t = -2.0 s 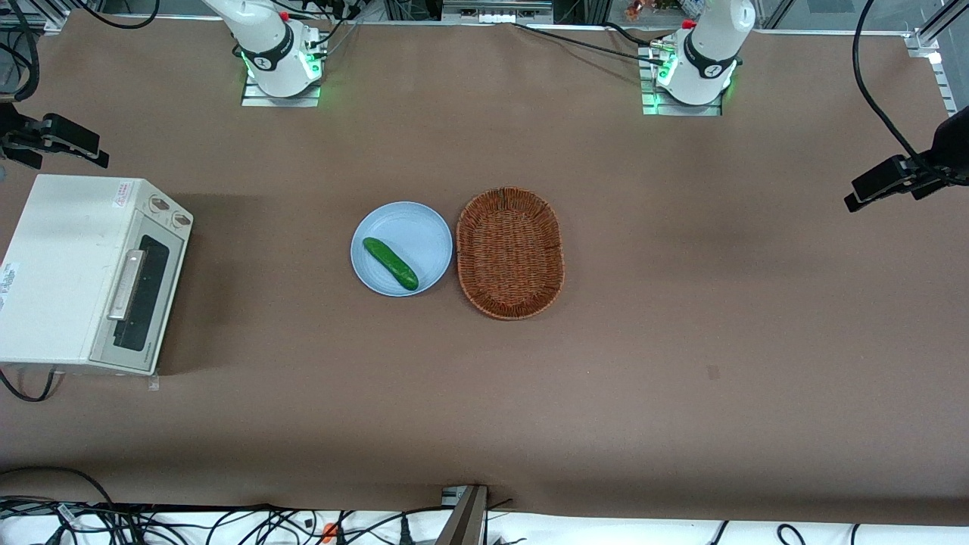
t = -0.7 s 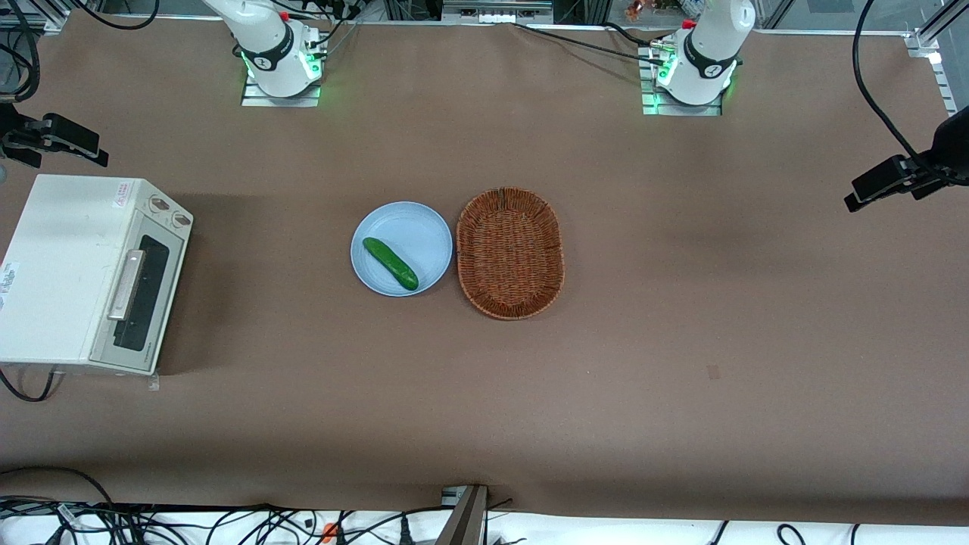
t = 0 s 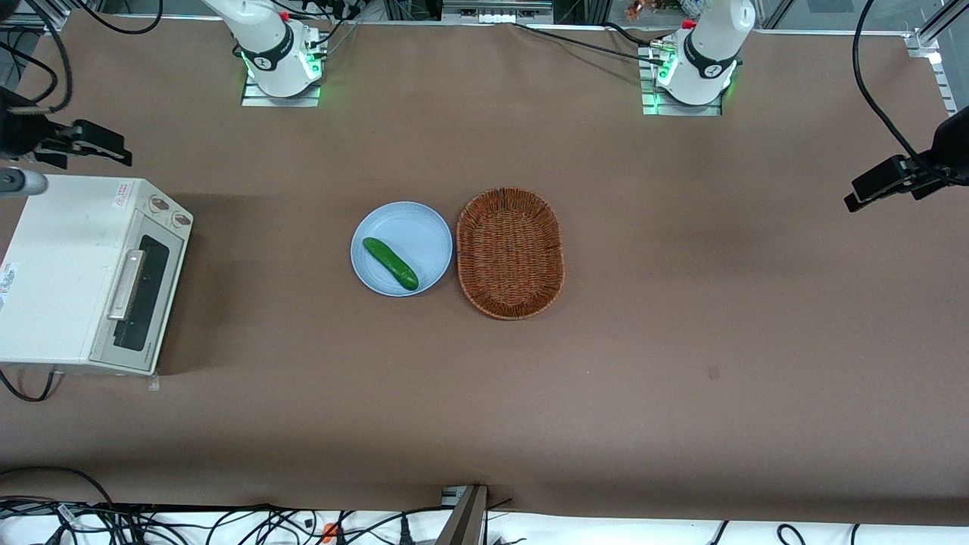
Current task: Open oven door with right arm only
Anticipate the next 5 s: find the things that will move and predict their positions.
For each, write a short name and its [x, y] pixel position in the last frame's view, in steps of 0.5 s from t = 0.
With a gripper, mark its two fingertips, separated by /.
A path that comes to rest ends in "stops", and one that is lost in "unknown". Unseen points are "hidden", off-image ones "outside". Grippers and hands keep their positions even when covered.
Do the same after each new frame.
toaster oven door: [138, 294] [138, 294] [138, 294] [138, 294] [138, 294] [138, 294] [138, 294] [140, 294] [151, 294] [174, 297] [190, 300]
gripper: [68, 164]/[127, 161] [110, 185]/[164, 181] [113, 218]/[160, 216] [138, 242]/[148, 241] [130, 257]/[130, 257] [128, 272]/[129, 272] [121, 272]/[121, 272] [123, 273]/[124, 273] [148, 277]/[149, 277] [209, 292]/[210, 292] [230, 299]/[230, 299]

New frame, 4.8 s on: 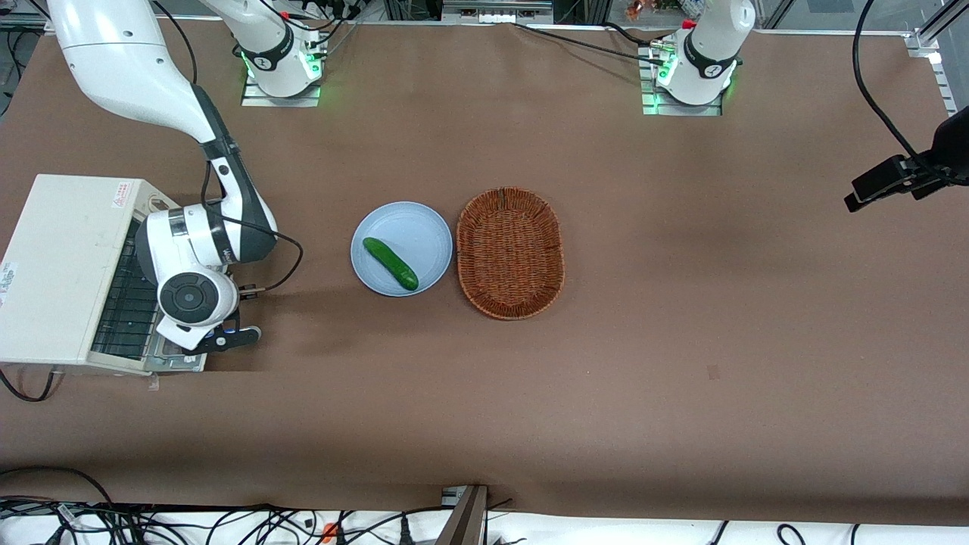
gripper: [225, 297]/[225, 297] [240, 304]/[240, 303] [247, 307]/[247, 307] [247, 304]/[247, 304] [267, 298]/[267, 298] [248, 307]/[256, 307] [185, 280]/[228, 278] [120, 233]/[174, 230] [64, 172]/[124, 170] [46, 135]/[107, 134] [39, 150]/[102, 149]

